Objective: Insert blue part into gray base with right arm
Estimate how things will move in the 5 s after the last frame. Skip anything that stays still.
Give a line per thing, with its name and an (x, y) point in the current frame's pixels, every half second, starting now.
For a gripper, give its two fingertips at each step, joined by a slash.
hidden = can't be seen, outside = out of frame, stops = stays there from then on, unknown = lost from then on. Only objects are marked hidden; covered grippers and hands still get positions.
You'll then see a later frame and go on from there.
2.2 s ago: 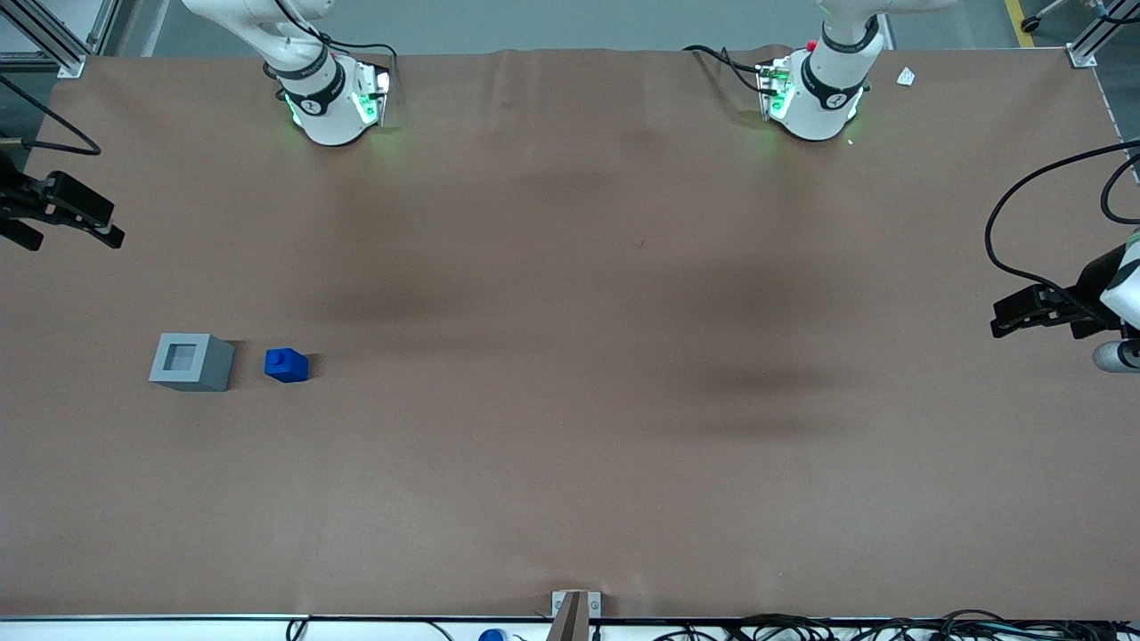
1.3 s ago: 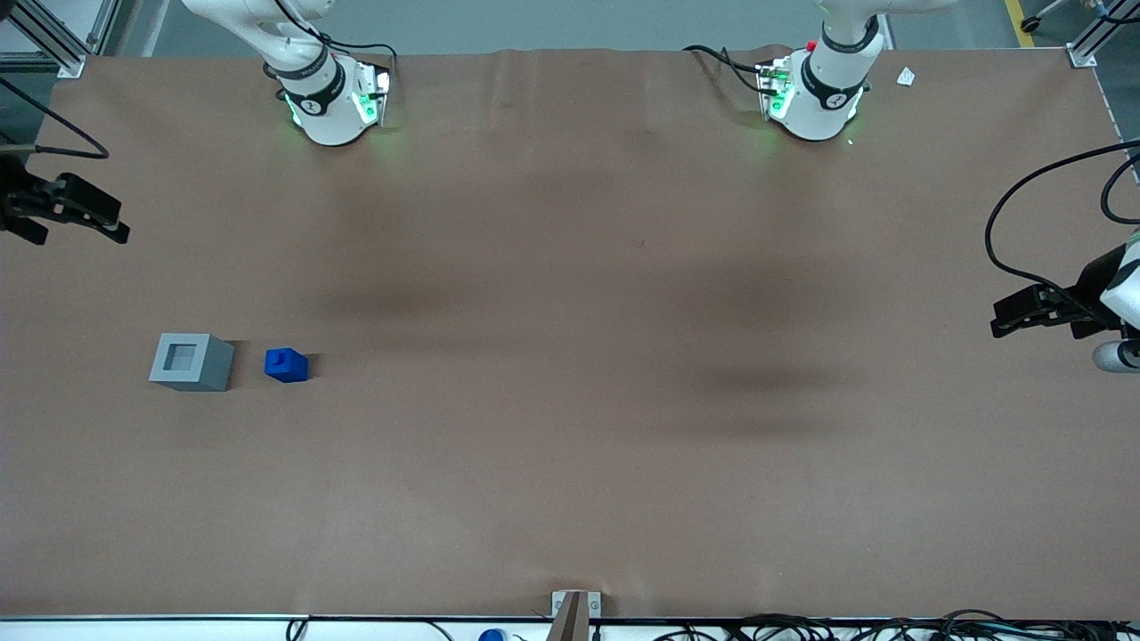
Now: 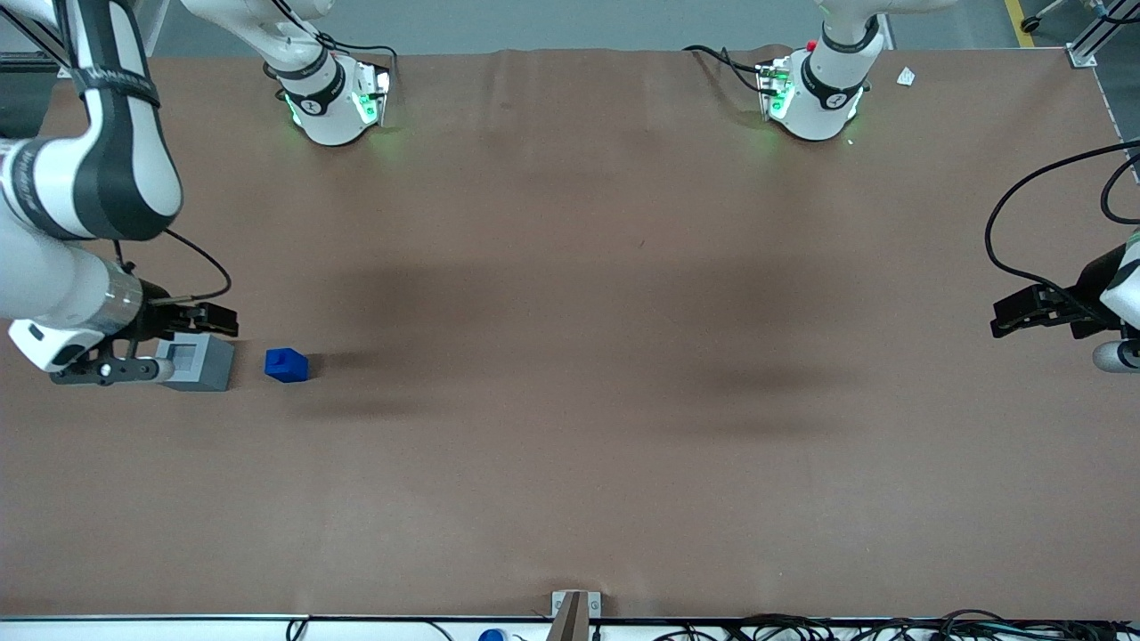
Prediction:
blue part: (285, 365) (285, 365) (285, 365) (285, 365) (285, 365) (283, 370) (254, 373) (215, 373) (178, 370) (162, 365) (160, 362)
gripper: (177, 335)/(235, 331) (218, 361)/(270, 356) (236, 373)/(285, 369) (253, 366)/(299, 362) (261, 363)/(300, 360) (269, 366)/(294, 363) (245, 370)/(272, 368) (198, 369)/(225, 368) (156, 366)/(184, 366) (141, 361)/(168, 361) (142, 357)/(169, 358)

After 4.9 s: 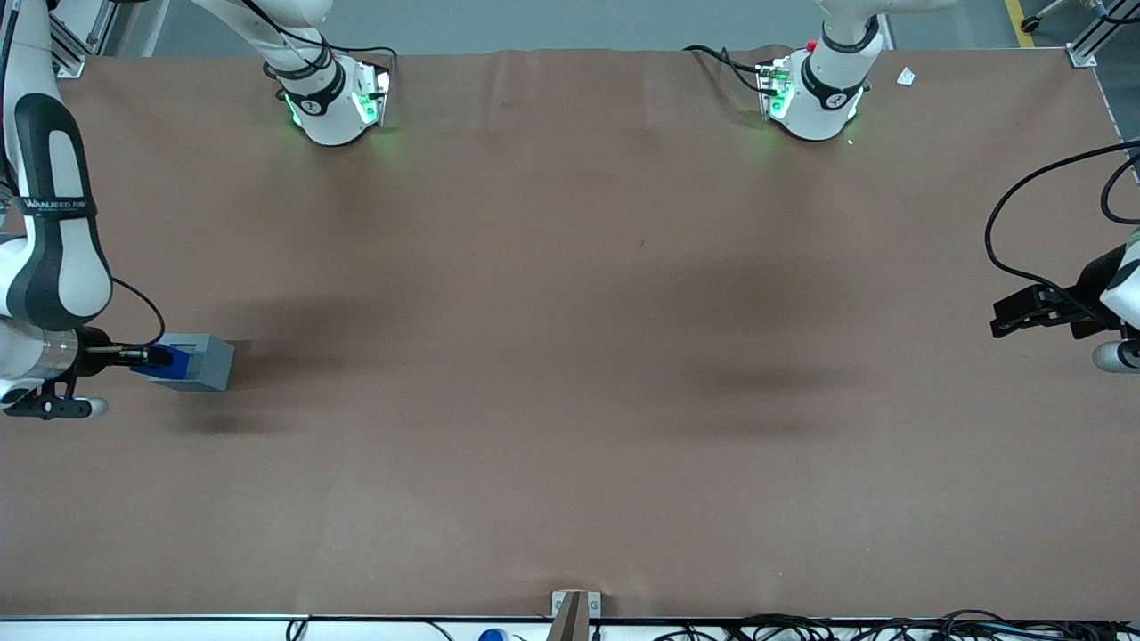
gripper: (143, 358)/(169, 359) (140, 356)/(166, 357) (147, 351)/(173, 351) (148, 350)/(174, 351) (151, 349)/(176, 350) (151, 349)/(176, 350) (153, 350)/(178, 351) (154, 351)/(180, 352) (151, 350)/(182, 352) (132, 358)/(176, 359) (88, 358)/(146, 356)

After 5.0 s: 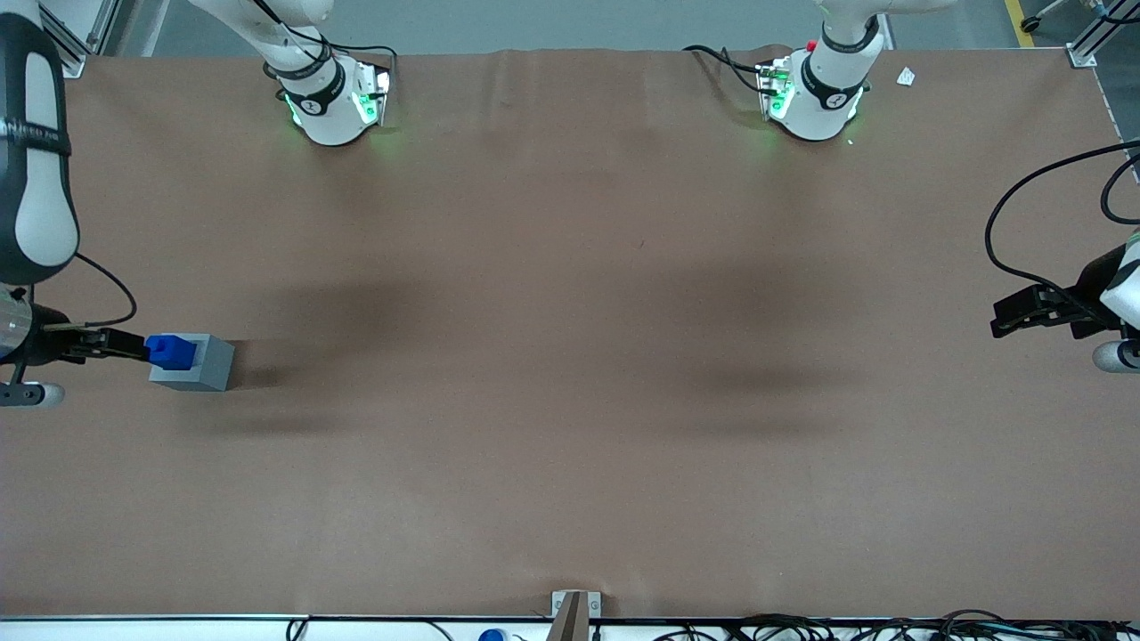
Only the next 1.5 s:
gripper: (88, 358)/(146, 356) (62, 340)/(127, 339) (59, 307)/(131, 308) (56, 271)/(127, 273)

